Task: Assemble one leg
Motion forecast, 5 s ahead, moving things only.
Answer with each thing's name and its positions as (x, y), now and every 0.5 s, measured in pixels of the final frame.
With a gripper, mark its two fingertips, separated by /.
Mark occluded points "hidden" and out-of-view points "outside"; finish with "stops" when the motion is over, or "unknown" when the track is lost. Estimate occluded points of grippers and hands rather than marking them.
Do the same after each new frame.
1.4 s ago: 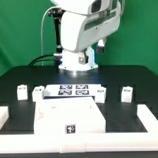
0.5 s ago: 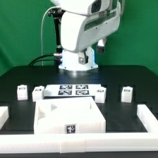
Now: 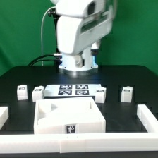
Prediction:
white square tabletop: (68, 116) (68, 116) (68, 116) (68, 116) (68, 116) (65, 114) (63, 113) (73, 114) (102, 119) (112, 121) (114, 121)
robot gripper: (81, 67)/(94, 55) (73, 80)/(82, 69) (65, 94)/(69, 82) (60, 103)/(62, 92) (60, 107)/(61, 96) (60, 106)/(60, 101) (60, 105)/(60, 103) (70, 106)/(70, 103) (95, 110)/(95, 107) (101, 114)/(101, 110) (103, 117)/(101, 107)

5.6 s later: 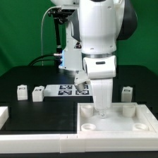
robot gripper: (102, 118)/(100, 106) (98, 102)/(101, 92) (97, 96)/(107, 88) (92, 95)/(115, 89) (96, 90)/(122, 90) (108, 86)/(135, 87) (112, 85)/(140, 86) (110, 85)/(136, 85) (113, 84)/(139, 84) (113, 90)/(139, 92) (116, 93)/(136, 94)

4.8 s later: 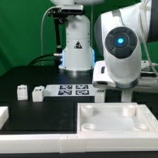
white table leg: (127, 94) (126, 94) (126, 94) (128, 85) (129, 78) (133, 77) (141, 77) (140, 81) (135, 87) (137, 94) (142, 101)
robot gripper: (114, 93)/(139, 95) (120, 93)/(132, 94) (120, 93)/(132, 94) (122, 84)/(134, 85) (123, 77)/(136, 77) (125, 79)/(140, 77) (133, 79)/(148, 76) (131, 85)/(148, 81) (125, 90)/(143, 87) (127, 98)/(145, 94) (131, 105)/(150, 101)

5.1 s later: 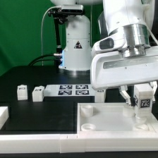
white table leg: (143, 103) (142, 105) (142, 107) (141, 109) (140, 110) stops
robot gripper: (132, 106)/(151, 102) (132, 108)/(151, 105) (131, 110)/(150, 108) (131, 113)/(149, 110) (129, 114)/(150, 112) (122, 116)/(156, 111) (122, 115)/(157, 111) (122, 107)/(157, 103) (122, 107)/(157, 103) (122, 107)/(157, 102) (123, 106)/(157, 102)

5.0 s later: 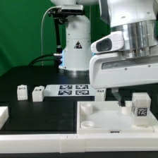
white table leg: (141, 111) (141, 111) (140, 111) (138, 111) (137, 111) (138, 110) (141, 110) (142, 110) (142, 110) (141, 110) (140, 110)
robot gripper: (123, 106)/(157, 102) (119, 107)/(157, 104) (126, 107)/(151, 105) (126, 106)/(149, 107) (127, 104)/(148, 109) (133, 103)/(146, 111) (130, 102)/(155, 112) (126, 104)/(157, 109) (124, 108)/(157, 105) (127, 108)/(155, 105) (131, 108)/(151, 106)

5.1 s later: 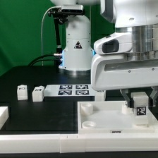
white table leg: (140, 110) (140, 111) (140, 112) (140, 113) (140, 113) (140, 113) (143, 113) (141, 113) (141, 113) (142, 113) (142, 114)
robot gripper: (131, 108)/(150, 106) (129, 105)/(146, 109) (130, 104)/(143, 112) (129, 104)/(146, 112) (127, 107)/(155, 109) (126, 109)/(157, 107) (133, 109)/(153, 107) (131, 107)/(151, 109) (130, 106)/(152, 110) (129, 107)/(155, 110) (129, 107)/(157, 111)

